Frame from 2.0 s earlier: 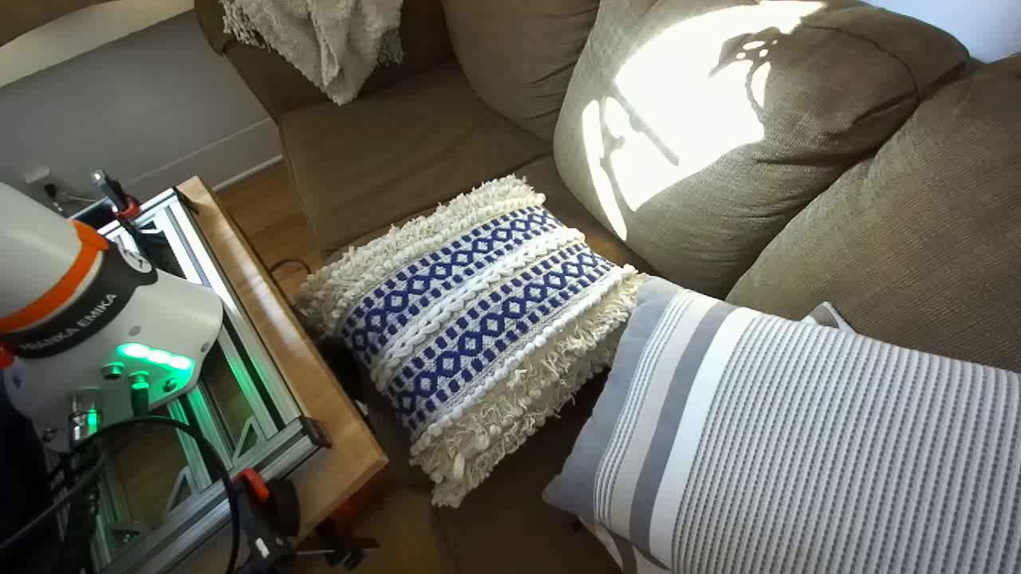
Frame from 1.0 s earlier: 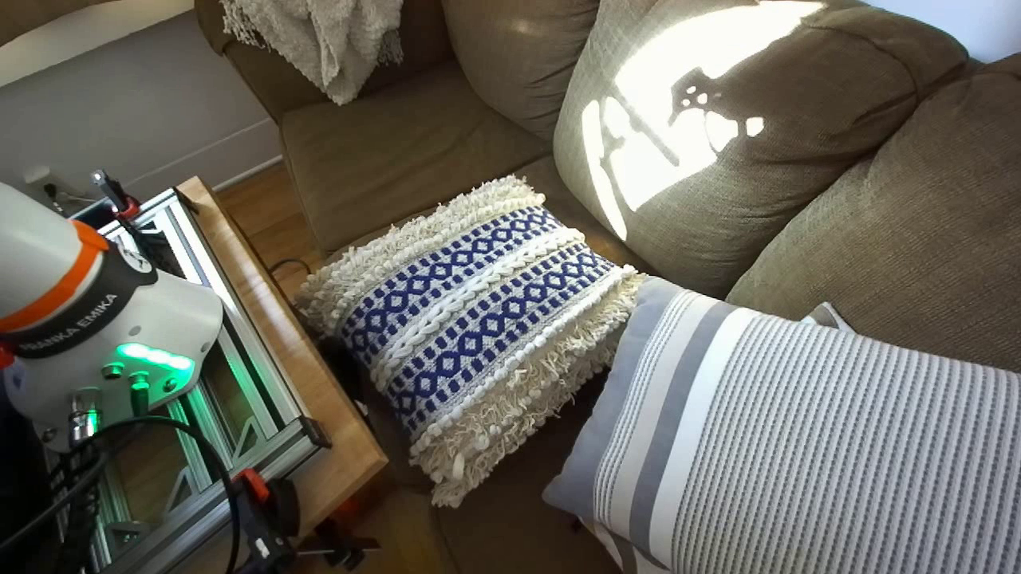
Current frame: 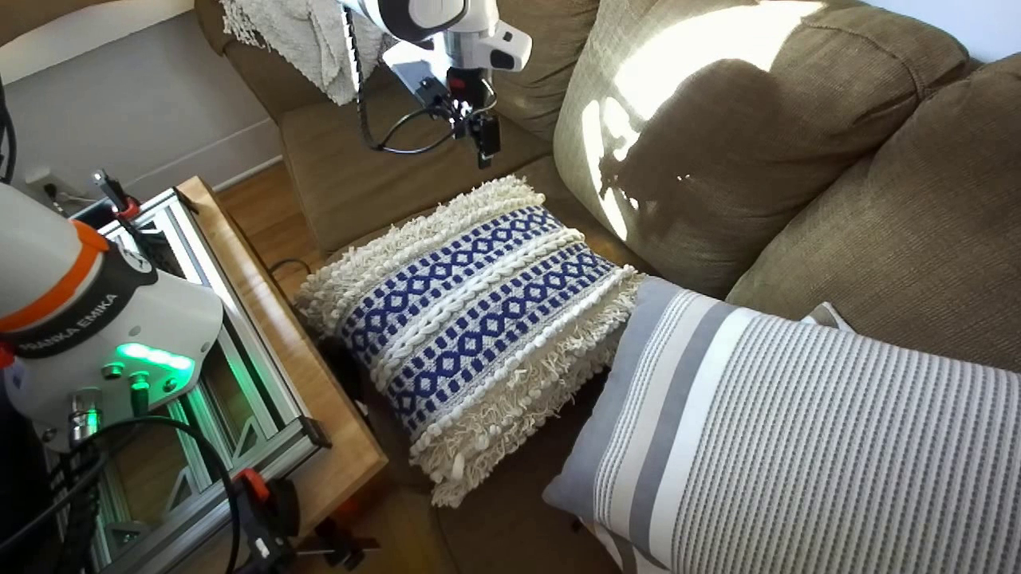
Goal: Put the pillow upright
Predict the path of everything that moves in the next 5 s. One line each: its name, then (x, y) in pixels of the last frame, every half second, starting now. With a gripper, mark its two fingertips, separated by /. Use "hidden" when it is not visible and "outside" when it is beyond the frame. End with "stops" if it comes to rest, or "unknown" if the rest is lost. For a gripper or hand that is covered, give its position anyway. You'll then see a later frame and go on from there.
gripper: (485, 166)/(461, 138) (489, 165)/(466, 137) (503, 196)/(488, 165) (518, 220)/(509, 192) (540, 232)/(532, 211) (549, 226)/(541, 205) (548, 226)/(541, 205) (536, 234)/(542, 216) (535, 242)/(545, 229) (538, 243)/(541, 238) (539, 234)/(541, 232)

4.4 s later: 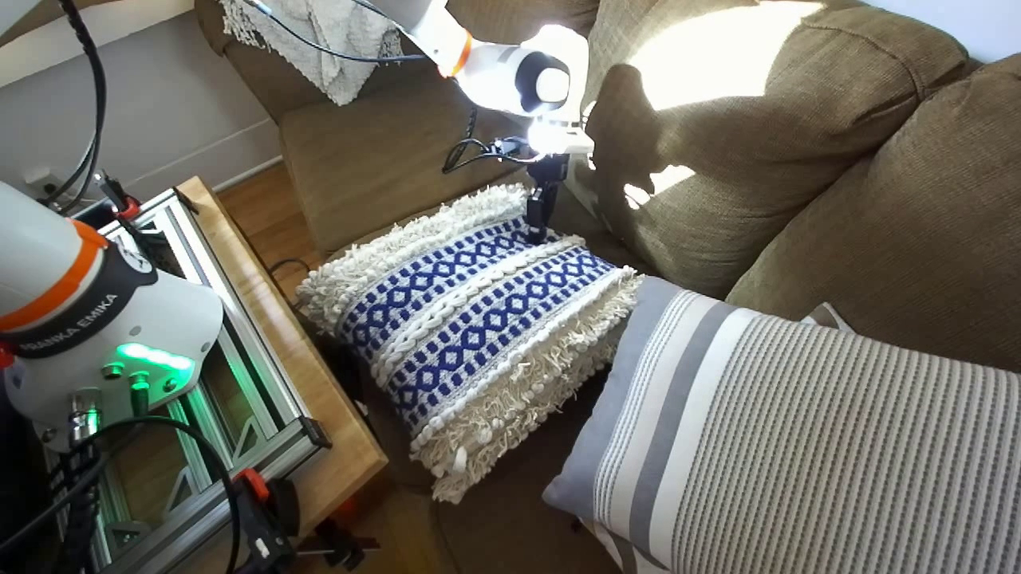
gripper: (536, 244)/(541, 238) (539, 237)/(541, 234) (536, 224)/(539, 221) (530, 210)/(535, 205) (529, 175)/(535, 169) (530, 174)/(538, 167) (528, 142)/(550, 117) (531, 170)/(540, 144) (543, 195)/(547, 175) (548, 218)/(553, 197) (556, 230)/(563, 209)

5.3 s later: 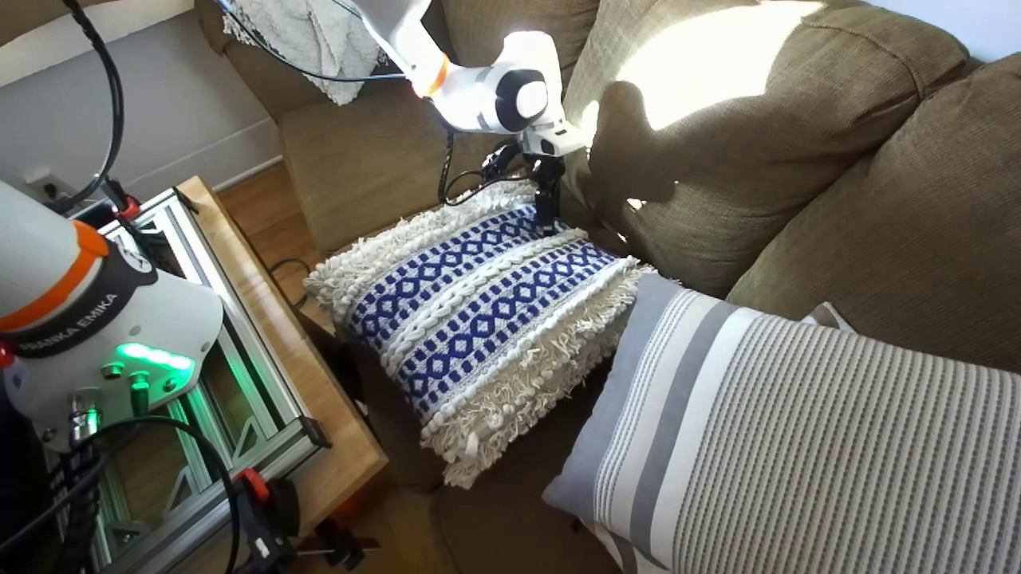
blue and white fringed pillow: (477, 320) (477, 320) (478, 318) (479, 316) (481, 314) (487, 306) (506, 279) (531, 241) (557, 205) (594, 176) (615, 155)
gripper: (551, 239)/(555, 219) (550, 246)/(548, 235) (546, 243)/(546, 239) (544, 229)/(544, 226) (533, 214)/(536, 210) (531, 203)/(535, 199) (540, 175)/(545, 170) (561, 139)/(566, 133) (566, 104)/(570, 99) (589, 63)/(592, 58) (600, 41)/(600, 37)

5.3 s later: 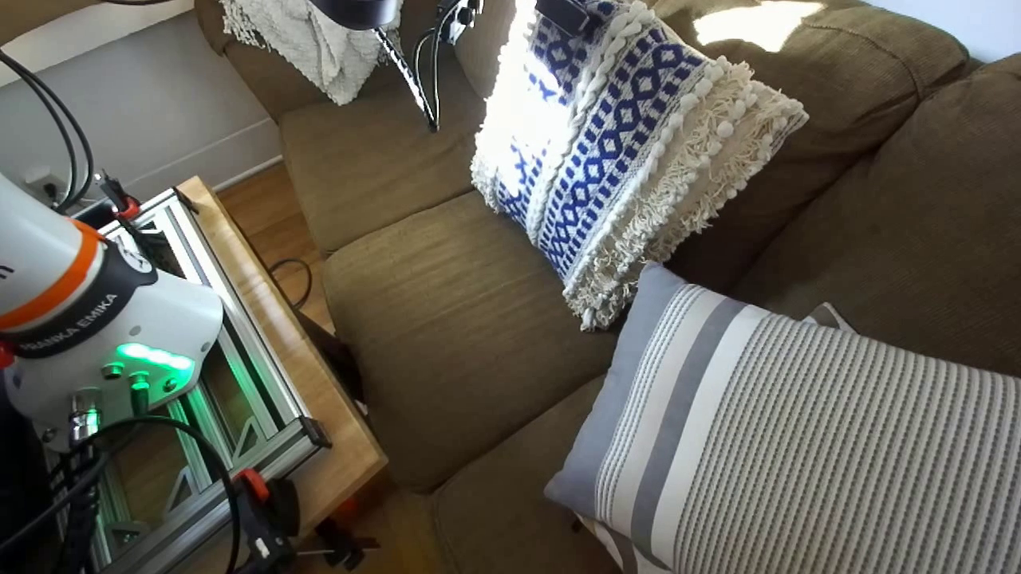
gripper: (603, 34)/(603, 30) (613, 26)/(612, 11) (614, 82)/(623, 59) (618, 100)/(629, 76) (650, 164)/(654, 138) (663, 276)/(665, 236) (672, 318)/(679, 270) (686, 308)/(689, 264) (687, 337)/(689, 298) (694, 341)/(695, 322) (694, 327)/(695, 322)

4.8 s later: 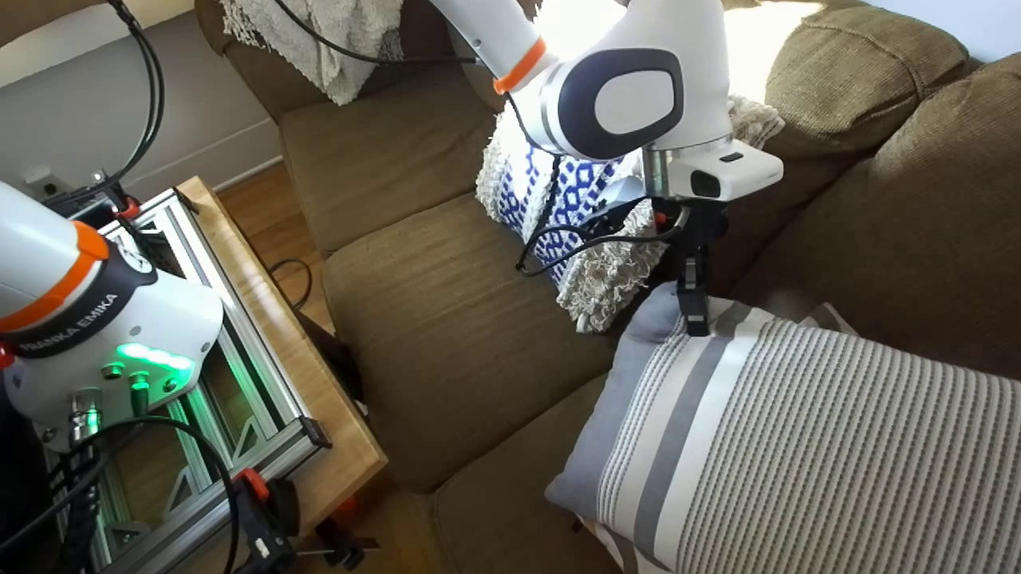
long gray striped pillow: (866, 482) (859, 476) (818, 440) (780, 403) (758, 378) (704, 333) (668, 308) (638, 293) (608, 279) (578, 266) (546, 262)
gripper: (697, 334)/(697, 327) (686, 313)/(687, 308) (628, 254)/(632, 251) (595, 207)/(600, 205) (582, 185)/(587, 184) (527, 139)/(533, 138) (505, 118)/(511, 117) (499, 108)/(505, 107) (489, 106)/(494, 104) (457, 88)/(463, 87) (458, 74)/(464, 73)

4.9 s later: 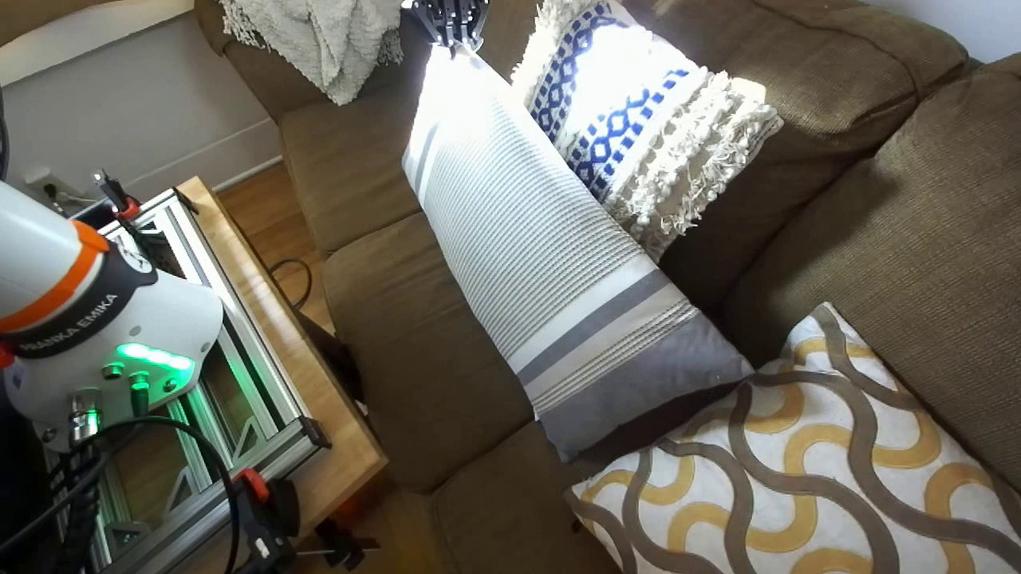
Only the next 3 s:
long gray striped pillow: (549, 262) (530, 265) stops
gripper: (457, 75)/(463, 74) (459, 64)/(478, 61) (470, 41)/(514, 32) (481, 17)/(522, 6) outside outside outside

